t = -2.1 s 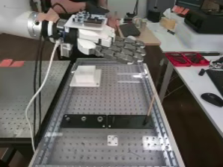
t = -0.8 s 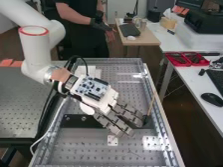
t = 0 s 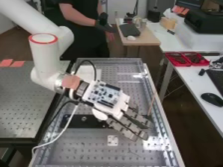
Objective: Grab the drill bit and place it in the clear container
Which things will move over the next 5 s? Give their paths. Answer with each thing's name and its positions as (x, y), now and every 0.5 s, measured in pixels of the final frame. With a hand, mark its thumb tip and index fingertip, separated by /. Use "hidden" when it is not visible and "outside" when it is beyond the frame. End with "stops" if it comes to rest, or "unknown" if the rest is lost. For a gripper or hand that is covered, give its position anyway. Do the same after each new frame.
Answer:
five-fingered robot hand: (136, 109)/(150, 124) (141, 112)/(154, 126) (142, 113)/(154, 127) (143, 115)/(153, 127) (143, 116)/(151, 127) (144, 116)/(150, 126) (144, 117)/(149, 125) (144, 117)/(148, 124) (144, 117)/(148, 124) (143, 117)/(148, 124) (143, 114)/(148, 121)
human hand (black glove) on the left: (111, 27)/(116, 32) (113, 28)/(118, 32) (114, 29)/(119, 33) (115, 30)/(119, 34) (115, 30)/(119, 35) (115, 31)/(119, 35) (116, 31)/(119, 35) (116, 32)/(118, 34) (116, 31)/(118, 34) (115, 31)/(118, 34) (115, 29)/(118, 32)

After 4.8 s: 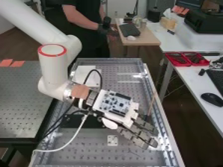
five-fingered robot hand: (143, 117)/(147, 124) (143, 110)/(149, 117) (144, 104)/(152, 109) (145, 92)/(154, 97) (146, 52)/(156, 53) (145, 26)/(153, 31) (144, 40)/(151, 43) (143, 53)/(149, 56) (142, 63)/(149, 64) (142, 54)/(152, 56) (143, 46)/(155, 48)
human hand (black glove) on the left: (115, 31)/(118, 34) (115, 26)/(118, 28) (115, 20)/(119, 23) (114, 14)/(119, 16) (115, 3)/(121, 5) outside outside outside (117, 17)/(122, 19) (116, 12)/(121, 15) (114, 8)/(120, 10)
human hand (bare) on the right: (116, 35)/(114, 41) (117, 34)/(114, 41) (117, 32)/(114, 40) (118, 31)/(115, 41) (118, 30)/(116, 39) outside outside outside (122, 24)/(119, 35) (124, 24)/(121, 32) (127, 25)/(124, 30)

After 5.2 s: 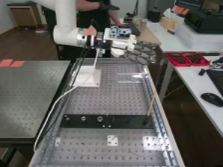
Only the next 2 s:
five-fingered robot hand: (143, 42)/(156, 45) (142, 26)/(155, 38) (143, 21)/(156, 34) (143, 20)/(155, 31) (143, 20)/(154, 28)
human hand (black glove) on the left: (114, 6)/(119, 9) (113, 3)/(119, 6) (113, 1)/(119, 4) (113, 0)/(119, 2) (112, 0)/(118, 1)

